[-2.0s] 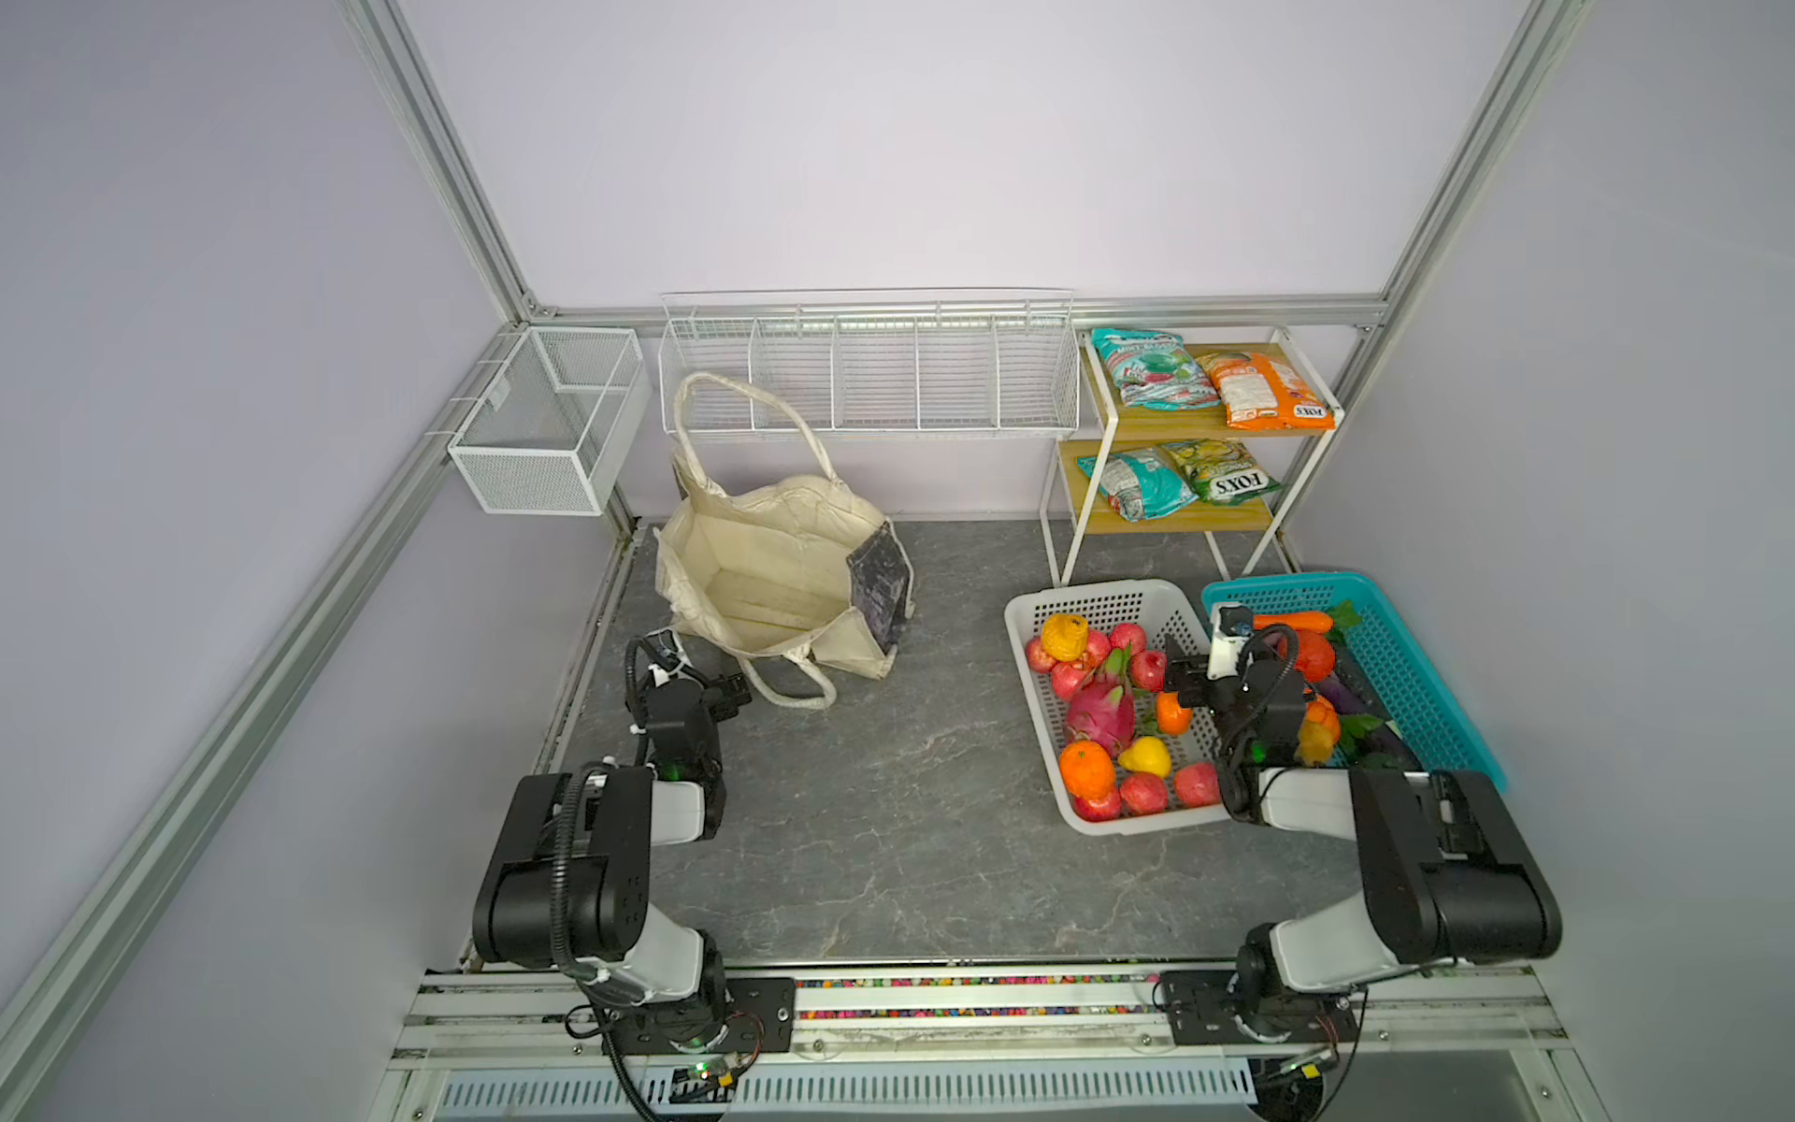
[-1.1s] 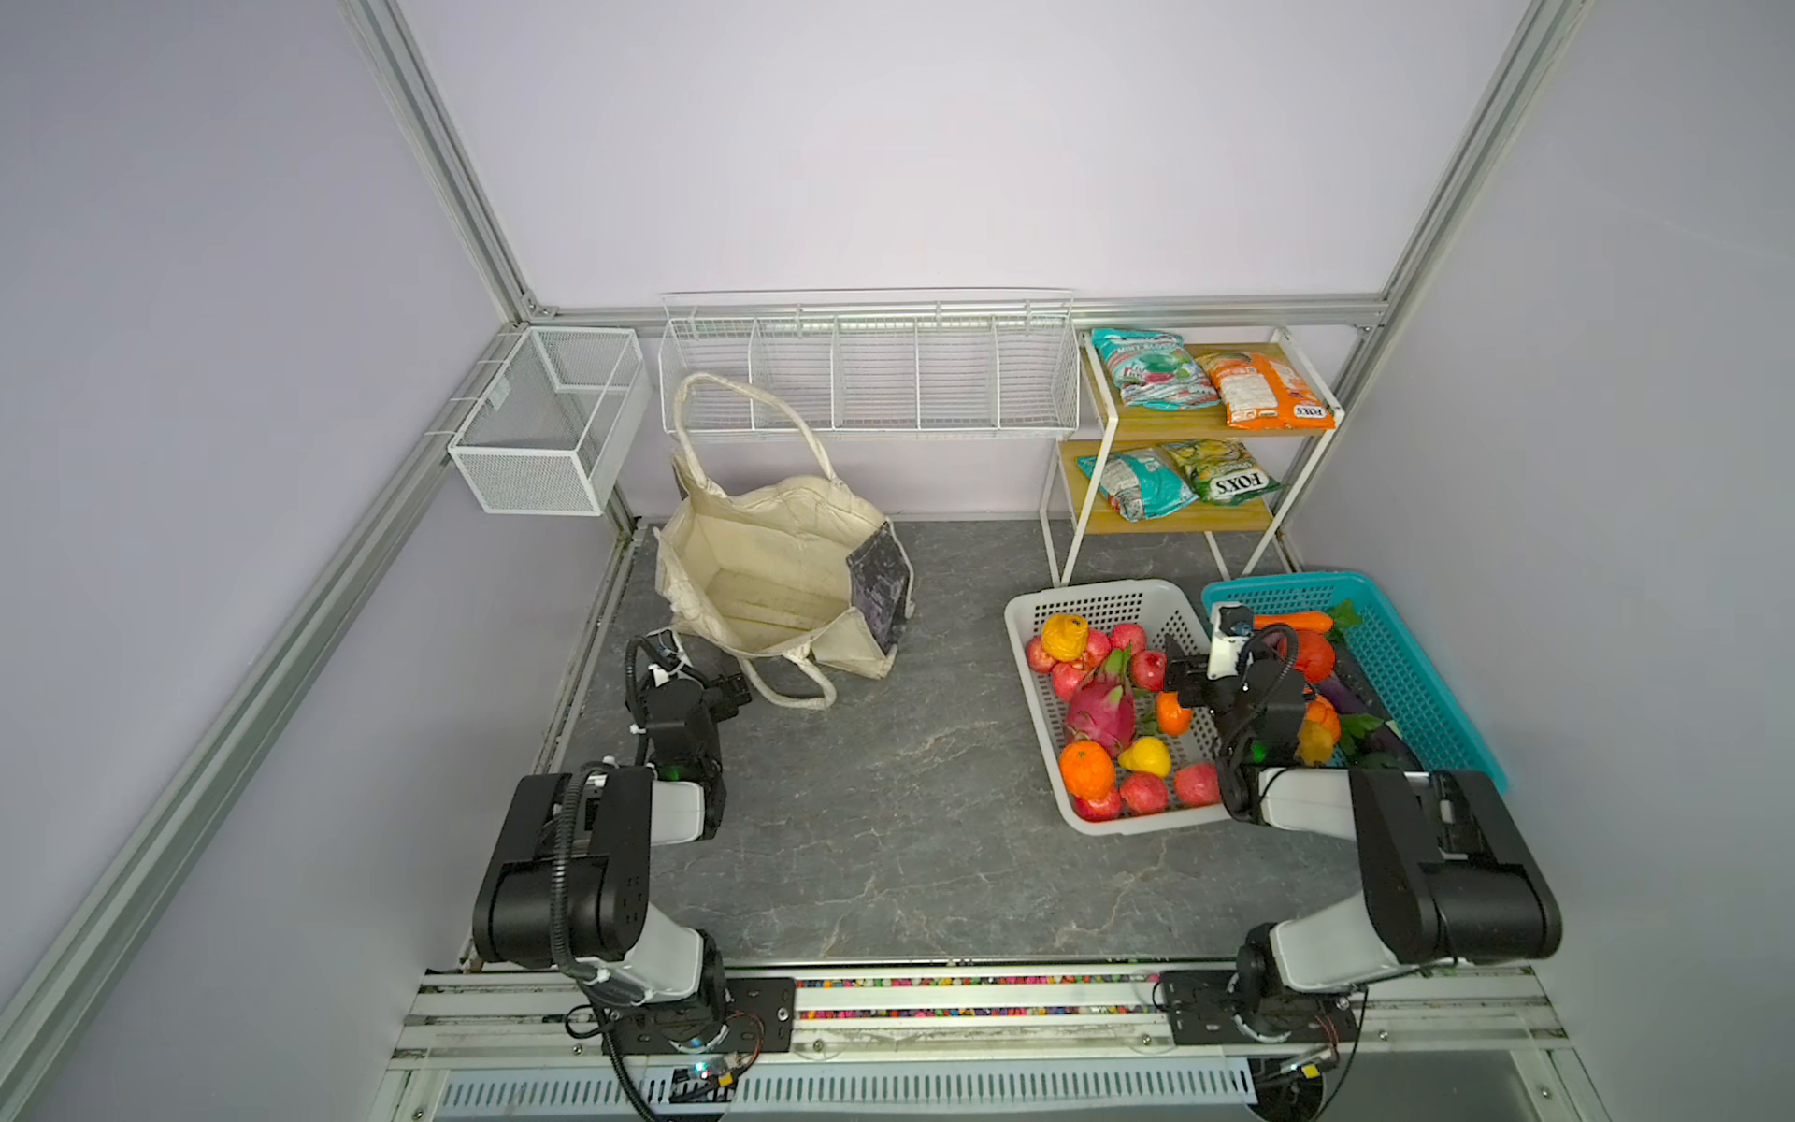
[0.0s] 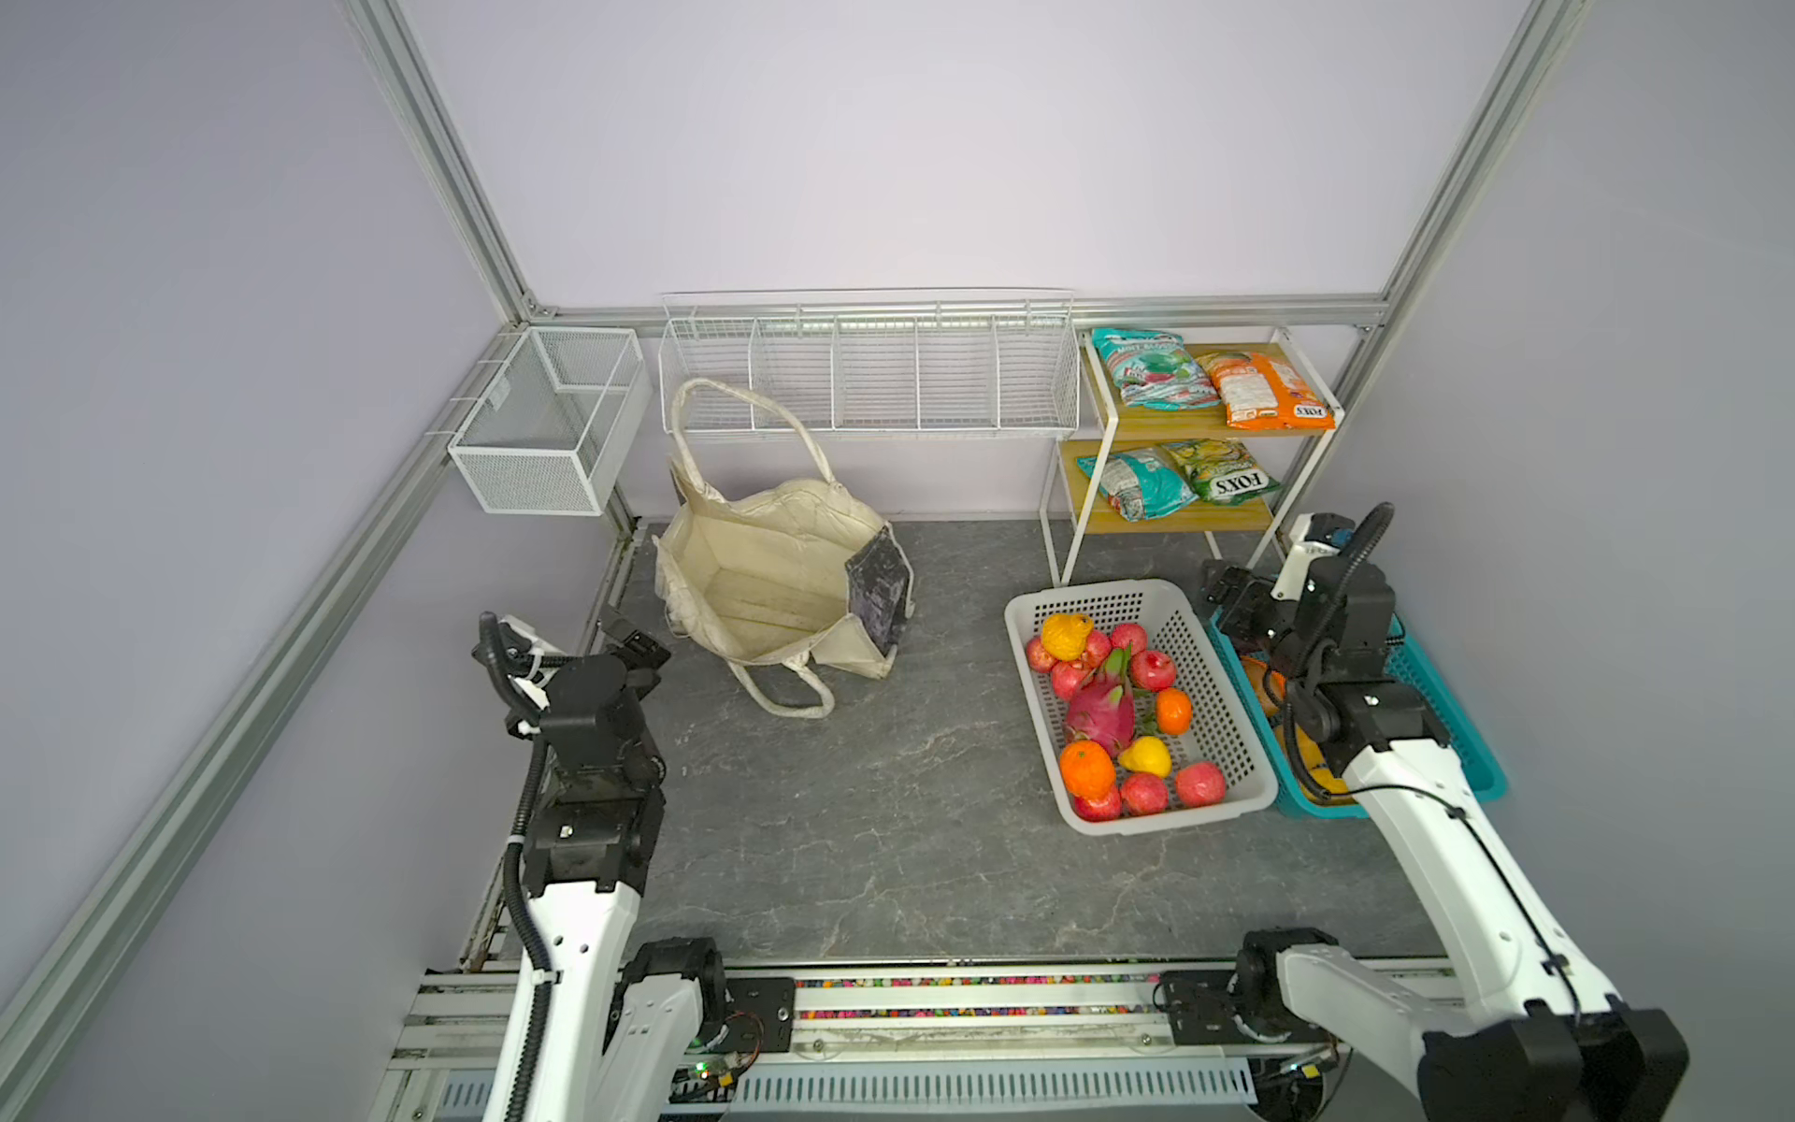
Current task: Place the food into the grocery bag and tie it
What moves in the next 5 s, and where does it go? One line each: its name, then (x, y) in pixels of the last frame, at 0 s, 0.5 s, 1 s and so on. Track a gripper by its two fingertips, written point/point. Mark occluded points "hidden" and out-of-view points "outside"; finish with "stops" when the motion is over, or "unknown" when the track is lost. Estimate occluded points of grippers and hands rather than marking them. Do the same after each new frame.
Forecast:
cream canvas tote bag: (785, 572) (785, 572) (785, 572) (785, 572) (788, 579) (798, 628) (806, 717) (808, 722) (806, 721) (824, 712) (864, 698)
robot's left gripper: (543, 675)/(611, 612) (631, 727)/(674, 667) (706, 724)/(729, 666) (741, 676)/(755, 632) (755, 653)/(756, 651) (770, 681)/(771, 679) (759, 784)/(762, 783) (756, 796)/(758, 795) (759, 789)/(761, 788) (749, 762)/(751, 761) (757, 705)/(759, 705)
robot's right gripper: (1203, 565)/(1272, 589) (1088, 652)/(1157, 656) (1022, 707)/(1092, 692) (1022, 706)/(1090, 685) (1025, 706)/(1094, 683) (1055, 690)/(1127, 667) (953, 695)/(1019, 650) (842, 677)/(895, 618) (820, 657)/(865, 601) (892, 638)/(895, 636) (984, 638)/(988, 636)

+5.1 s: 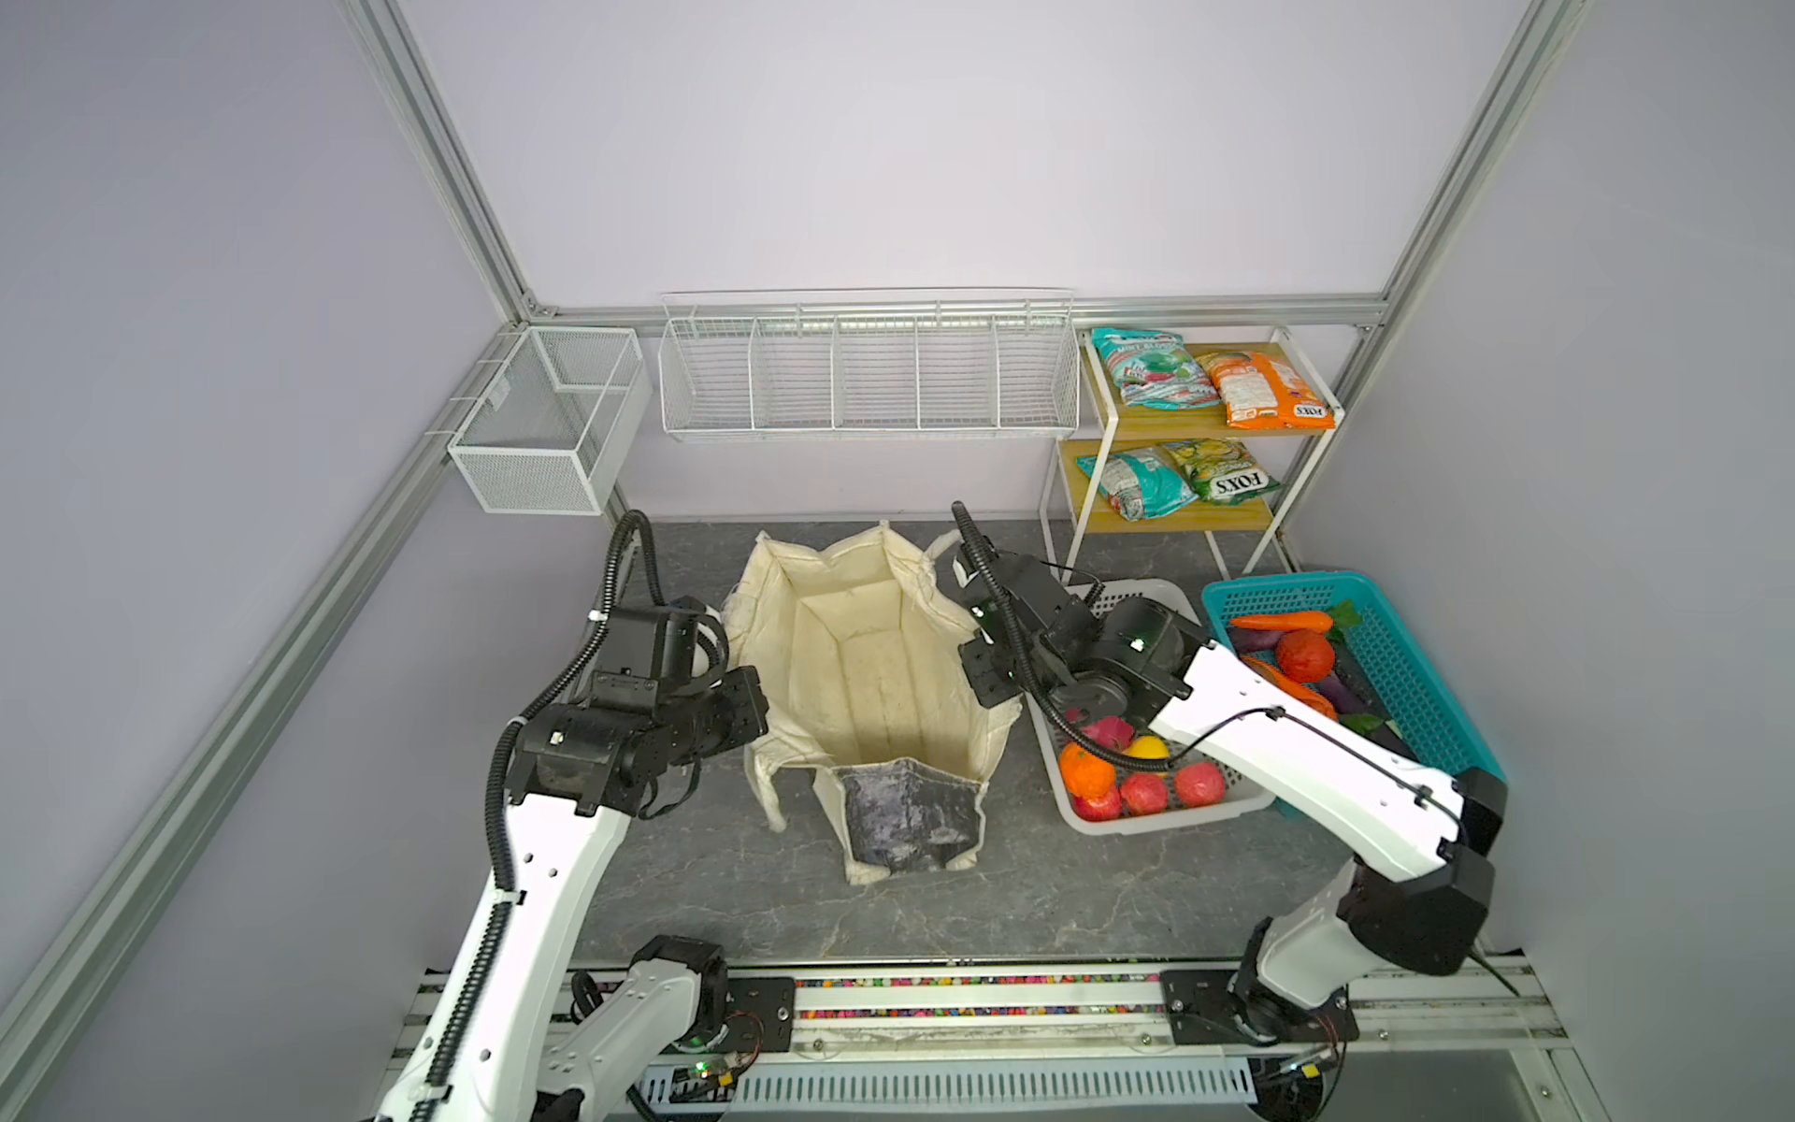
cream canvas tote bag: (872, 696) (879, 714) (873, 720) (872, 722) (878, 722) (885, 723) stops
robot's left gripper: (762, 705)/(765, 704) (768, 713)/(779, 709) (725, 706)/(786, 685) (751, 693)/(764, 689) (770, 688)/(772, 688) (777, 696)/(779, 695) (782, 697)/(785, 697) stops
robot's right gripper: (982, 644)/(986, 642) (983, 674)/(988, 672) (987, 678)/(992, 677) (988, 680)/(992, 678) (964, 678)/(1024, 653) (1090, 585)/(1169, 583) (1078, 615)/(1145, 622) (1051, 615)/(1114, 625) (1040, 631)/(1100, 644) (1041, 630)/(1077, 639) (1043, 630)/(1076, 638)

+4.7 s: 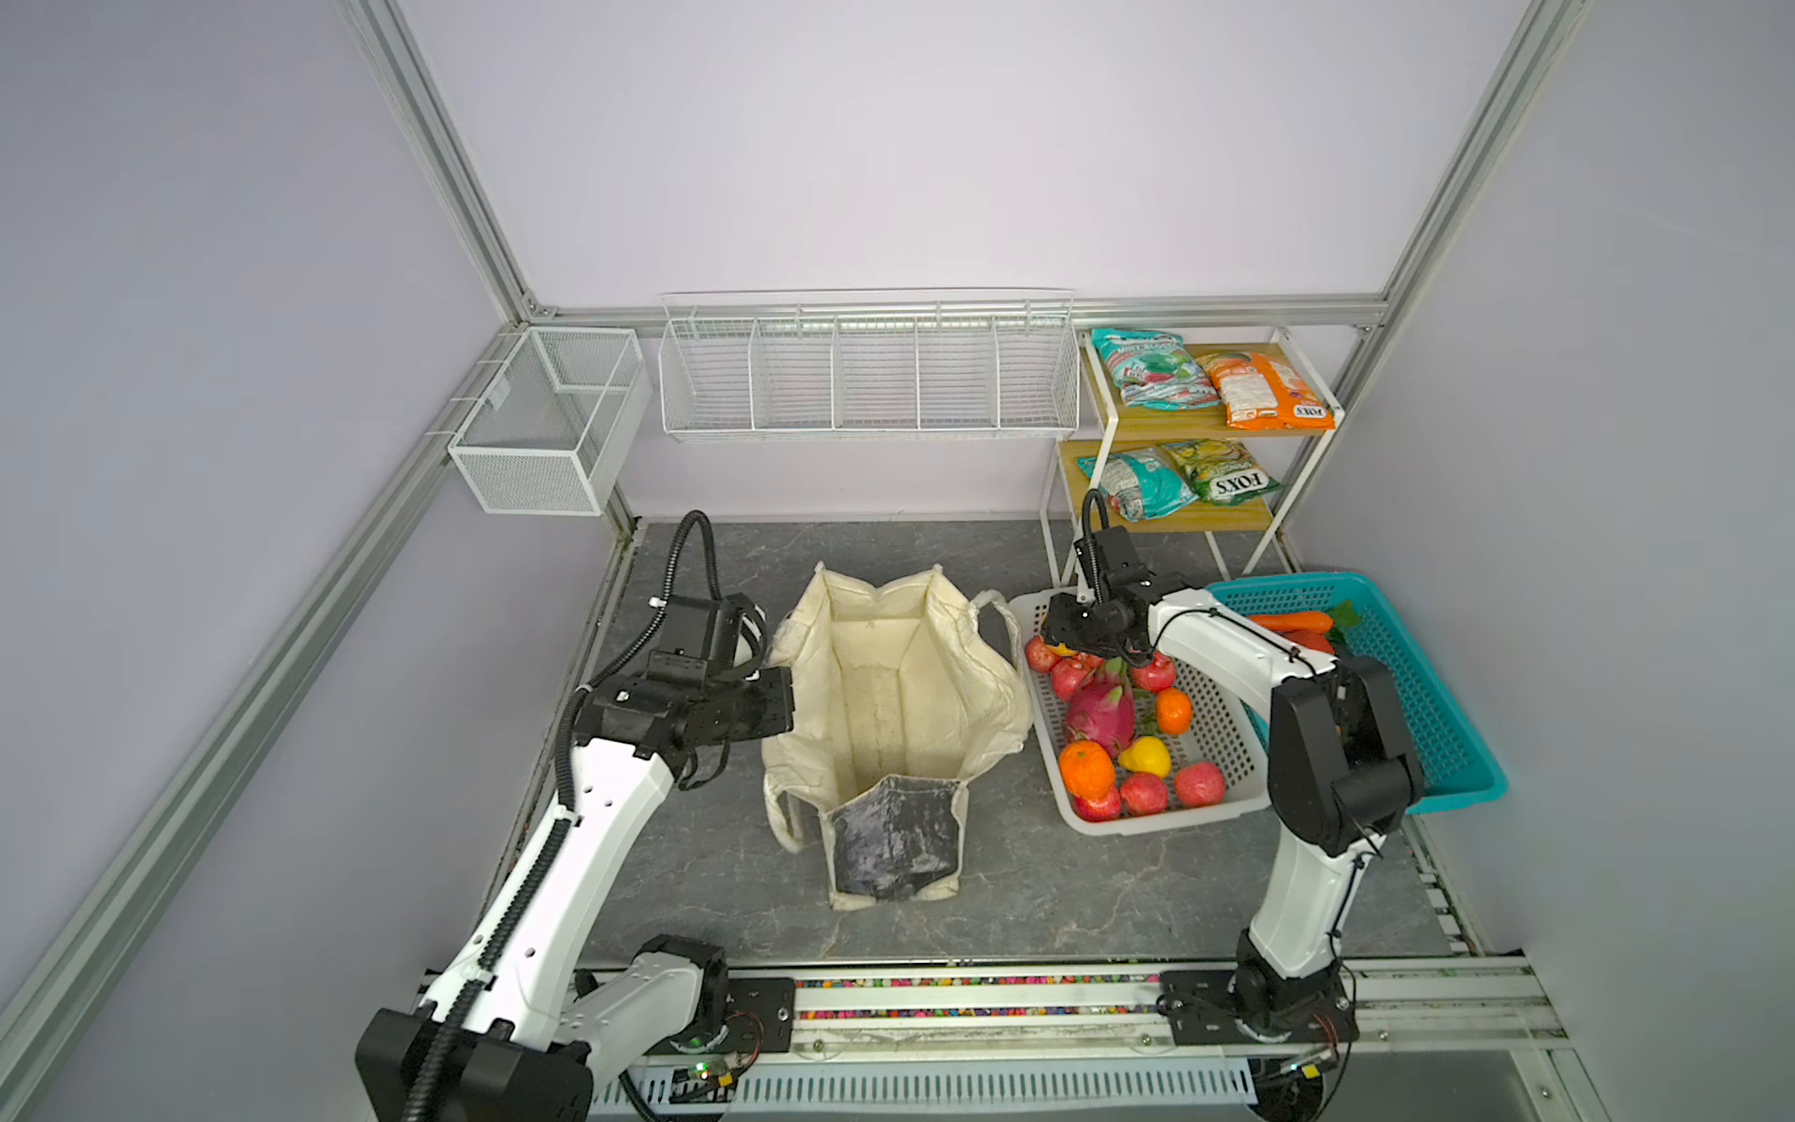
round yellow fruit: (1066, 634) (1069, 634) (1066, 555) (957, 624) (889, 670) hidden hidden hidden (883, 752) stops
robot's right gripper: (1043, 630)/(1076, 638) (1046, 628)/(1080, 636) (1049, 561)/(1088, 563) (909, 630)/(947, 615) (872, 690)/(907, 674) (856, 711)/(890, 694) (858, 725)/(892, 709) (864, 739)/(897, 723) (852, 744)/(910, 715) (853, 668)/(913, 642) (971, 615)/(1044, 594)

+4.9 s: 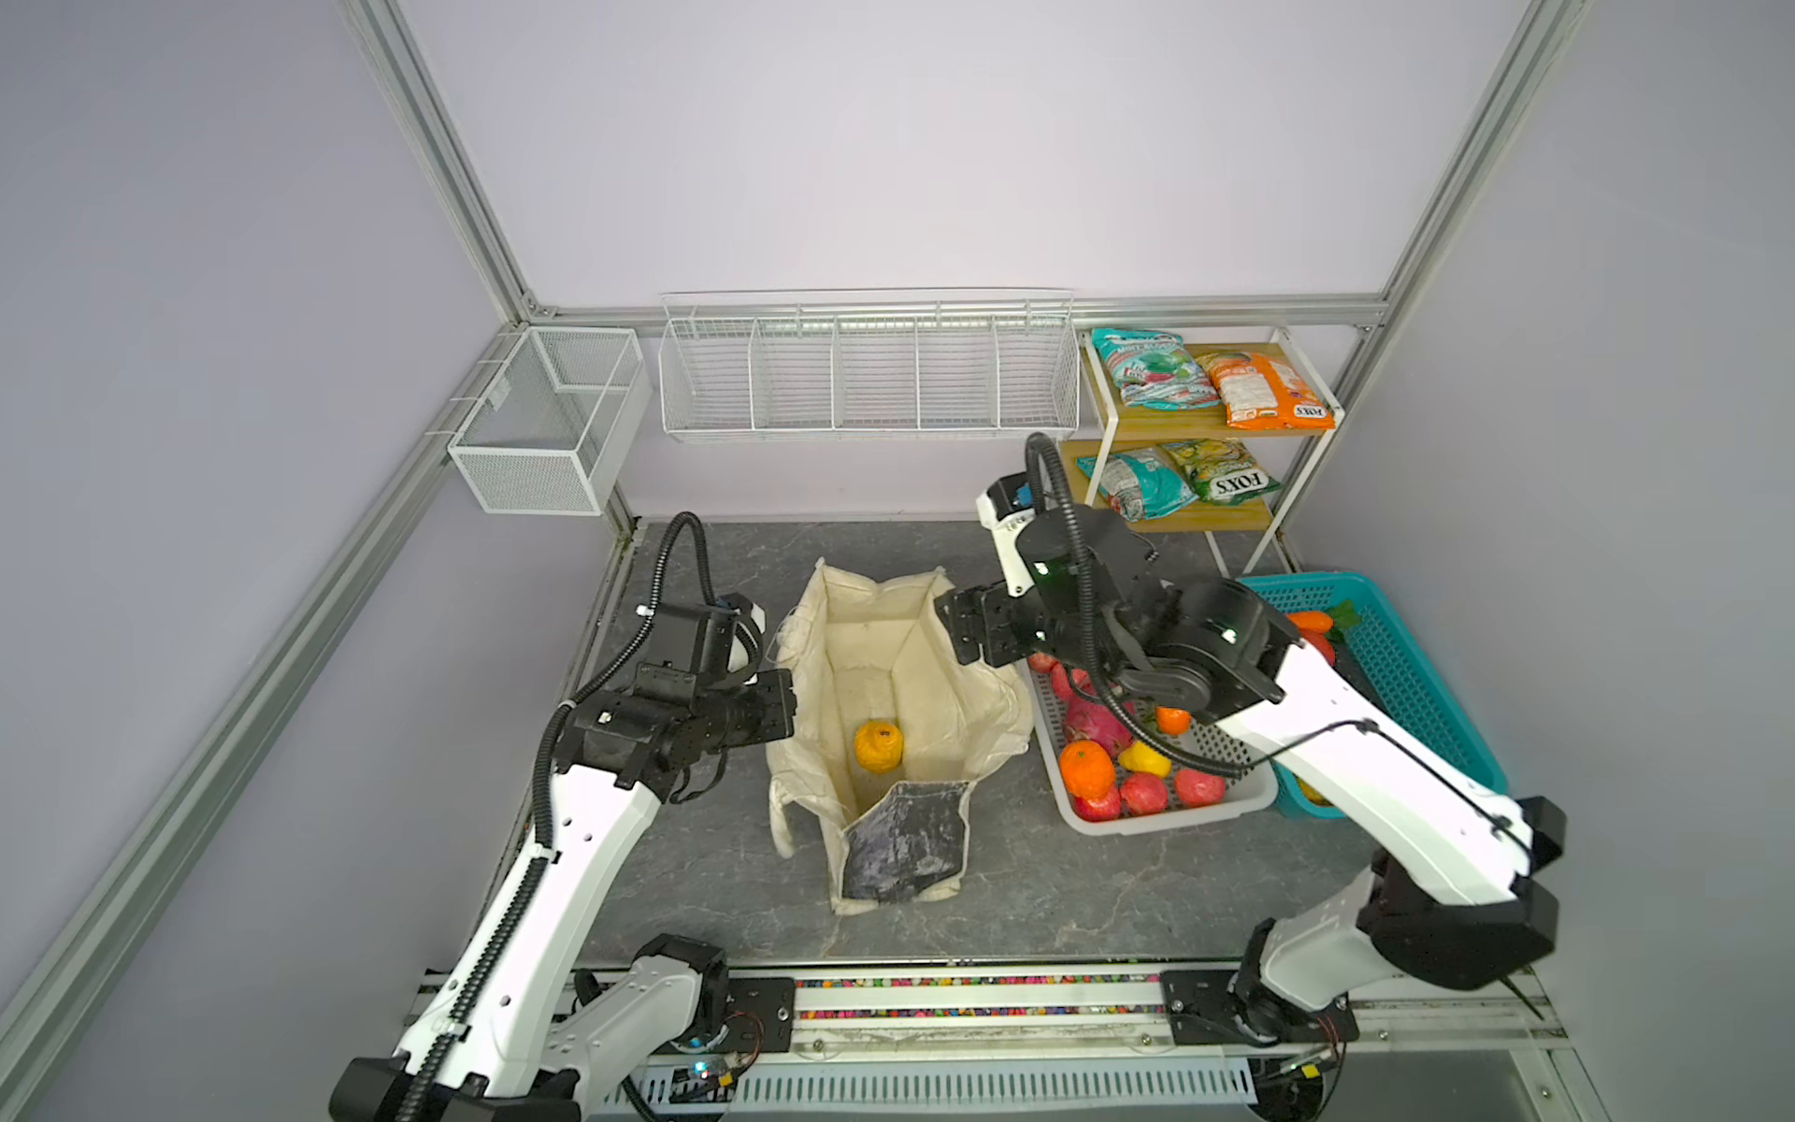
large orange: (1088, 769) (1088, 769) (1088, 769) (1088, 769) (1088, 769) (1087, 769) (1086, 769) (1088, 769) (1106, 757) (1090, 692) (987, 682)
robot's right gripper: (939, 604)/(1011, 581) (1067, 689)/(1139, 681) (1083, 744)/(1151, 759) (1064, 746)/(1127, 769) (1061, 750)/(1122, 776) (1056, 755)/(1117, 782) (1054, 753)/(1110, 780) (1060, 754)/(1103, 774) (1082, 747)/(1125, 766) (1094, 685)/(1139, 699) (892, 640)/(937, 633)

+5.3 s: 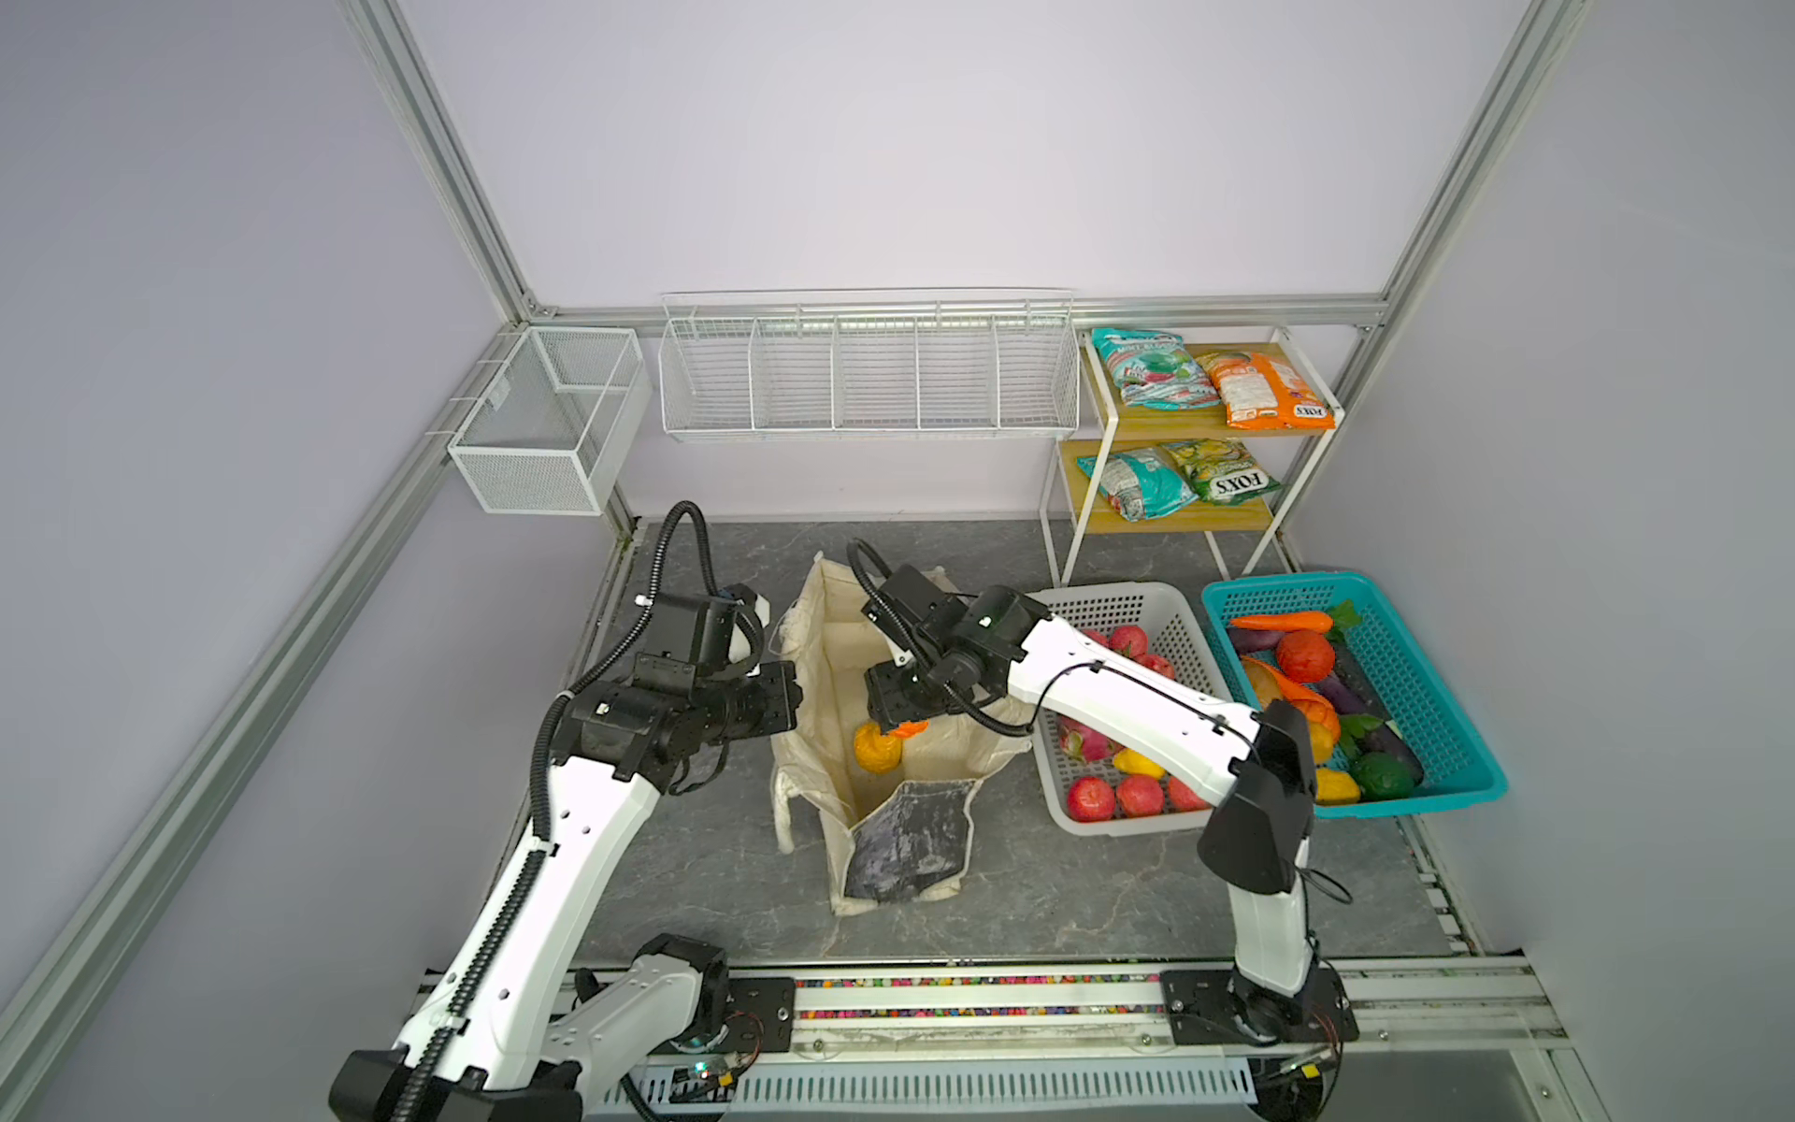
large orange: (900, 710) (910, 745) (901, 770) hidden (886, 788) stops
robot's right gripper: (874, 710)/(916, 698) (885, 747)/(927, 731) (888, 783)/(933, 762) (885, 796)/(948, 768) (889, 788)/(948, 763) (887, 723)/(955, 698) (1023, 683)/(1100, 672) (1102, 729)/(1177, 735) (1086, 712)/(1154, 726) stops

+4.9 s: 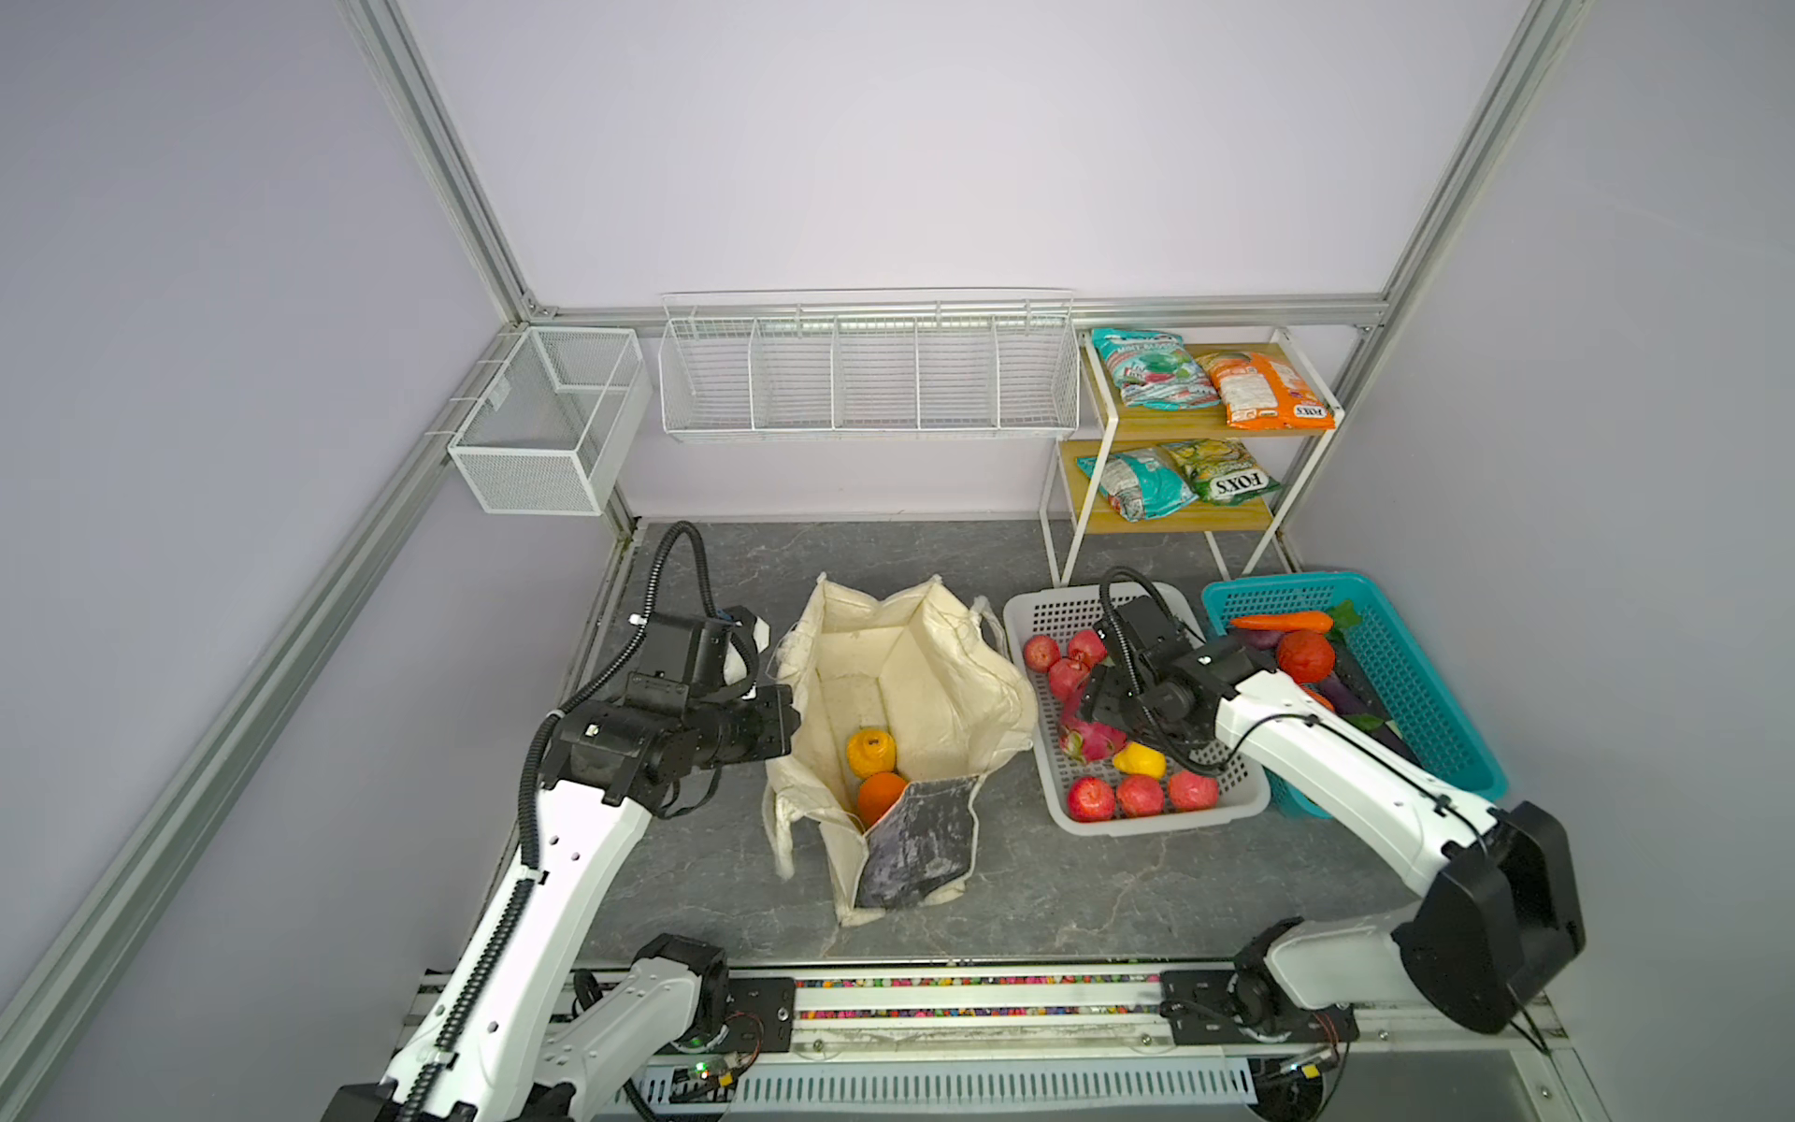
pink dragon fruit: (1097, 715) (1096, 714) (1094, 711) (1093, 710) (1091, 710) (1099, 694) (1119, 655) (1047, 636) (949, 641) (903, 671) (875, 715)
robot's right gripper: (1091, 705)/(1154, 731) (1071, 702)/(1132, 725) (1083, 675)/(1141, 704) (1080, 680)/(1133, 714) (1070, 681)/(1123, 717) (1076, 685)/(1120, 716) (1100, 632)/(1149, 661) (1047, 614)/(1102, 617) (901, 649)/(961, 629) (848, 675)/(905, 655) (835, 715)/(891, 694)

